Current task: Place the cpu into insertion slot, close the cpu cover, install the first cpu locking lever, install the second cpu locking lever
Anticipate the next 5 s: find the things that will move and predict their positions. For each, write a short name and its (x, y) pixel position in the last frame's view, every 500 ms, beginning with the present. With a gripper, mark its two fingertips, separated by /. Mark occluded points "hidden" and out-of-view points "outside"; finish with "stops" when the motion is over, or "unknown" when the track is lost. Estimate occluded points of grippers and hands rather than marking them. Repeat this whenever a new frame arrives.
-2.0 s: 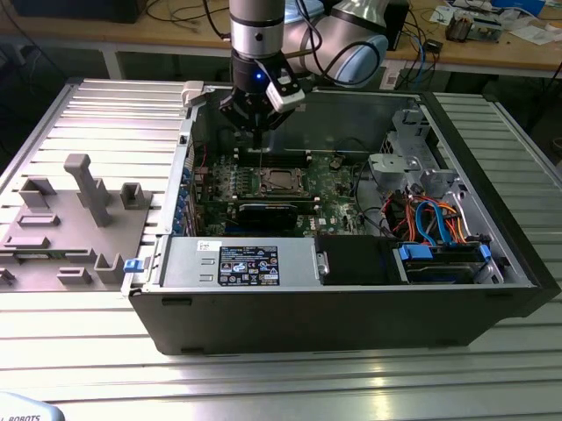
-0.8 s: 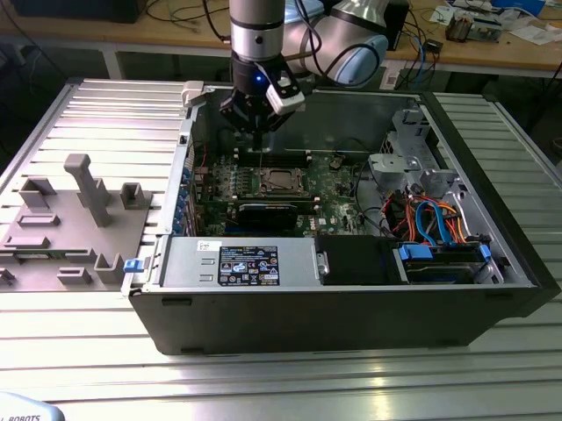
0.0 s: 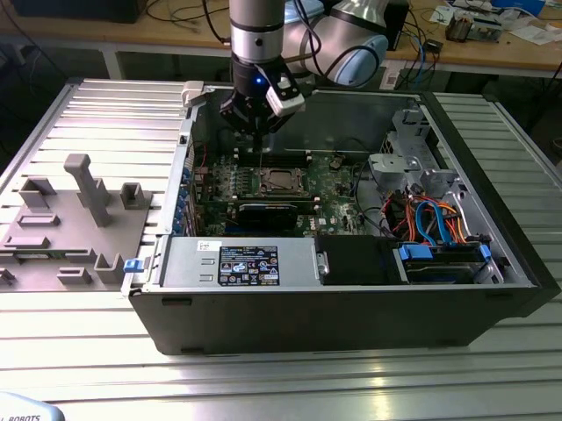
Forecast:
first metal CPU locking lever: (261, 155) (267, 157) (274, 159) stops

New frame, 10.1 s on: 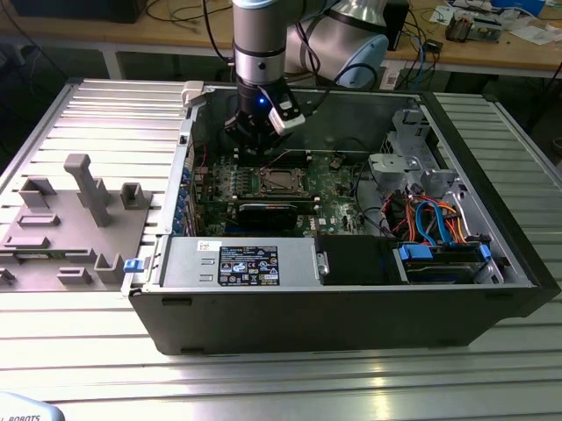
gripper: (260, 163)/(260, 163) (262, 163)/(262, 163) (265, 163)/(264, 163) (269, 164)/(268, 164) (275, 165)/(274, 165) (278, 166)/(278, 166) (281, 167)/(281, 167) stops

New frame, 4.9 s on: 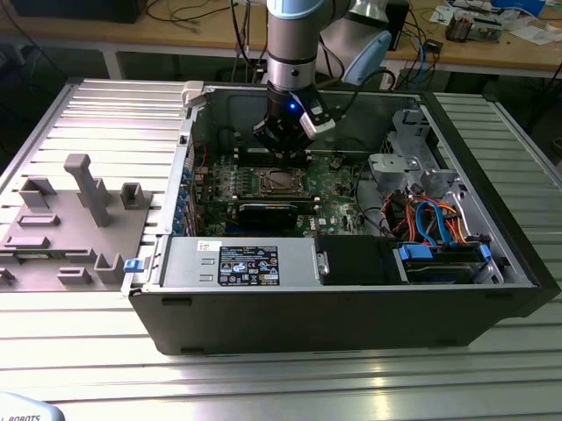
gripper: (285, 166)/(284, 166) (285, 169)/(285, 169) (286, 174)/(285, 174) (286, 177)/(286, 177) (287, 171)/(287, 171) (288, 166)/(288, 166) (288, 164)/(288, 164) (288, 164)/(288, 164) (289, 166)/(288, 166) (289, 172)/(289, 172) (290, 177)/(290, 177)

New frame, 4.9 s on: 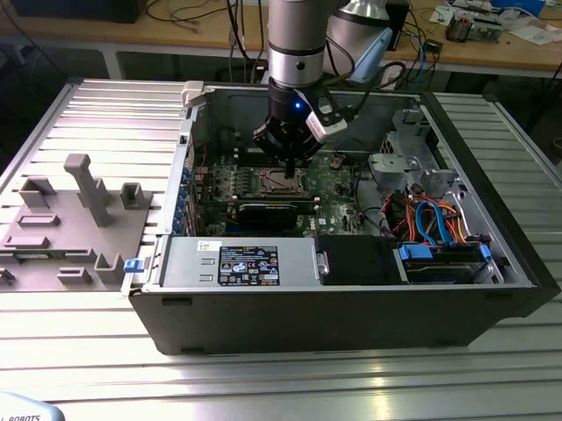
gripper: (290, 176)/(289, 176) (290, 181)/(289, 181) (286, 180)/(285, 180) (280, 181)/(280, 181) (272, 181)/(271, 181) (263, 188)/(262, 188) (258, 193)/(257, 193) stops

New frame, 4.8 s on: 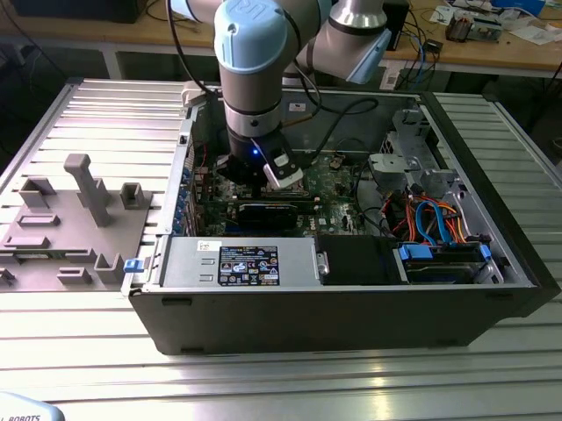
gripper: (258, 193)/(258, 193) (258, 193)/(257, 193) (258, 193)/(258, 193) (260, 191)/(259, 191) (267, 191)/(267, 191) (274, 191)/(274, 191) (279, 190)/(279, 190) (279, 187)/(279, 187) (280, 186)/(280, 186) (282, 183)/(282, 183) (283, 178)/(283, 178)

